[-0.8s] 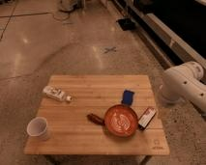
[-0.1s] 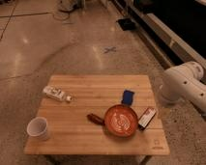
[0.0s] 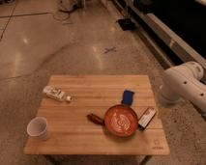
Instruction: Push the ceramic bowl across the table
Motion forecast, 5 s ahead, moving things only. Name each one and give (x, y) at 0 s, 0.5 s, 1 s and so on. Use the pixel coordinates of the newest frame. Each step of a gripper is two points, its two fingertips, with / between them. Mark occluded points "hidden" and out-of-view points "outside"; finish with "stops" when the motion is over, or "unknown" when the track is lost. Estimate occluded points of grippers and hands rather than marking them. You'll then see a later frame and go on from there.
robot's right gripper: (158, 116)/(153, 97) (158, 116)/(153, 97) (158, 116)/(153, 97) (158, 117)/(153, 97) (145, 118)/(139, 100) (138, 121)/(131, 103) (130, 123)/(123, 106) (125, 123)/(118, 108) (121, 122)/(114, 107) (118, 120)/(111, 105) (116, 118)/(108, 104)

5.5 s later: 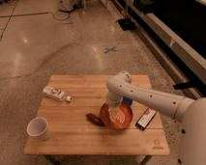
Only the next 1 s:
red ceramic bowl: (116, 115) (112, 111) (108, 108)
robot's right gripper: (111, 115)/(103, 101) (107, 112)/(99, 98) (102, 111)/(94, 98)

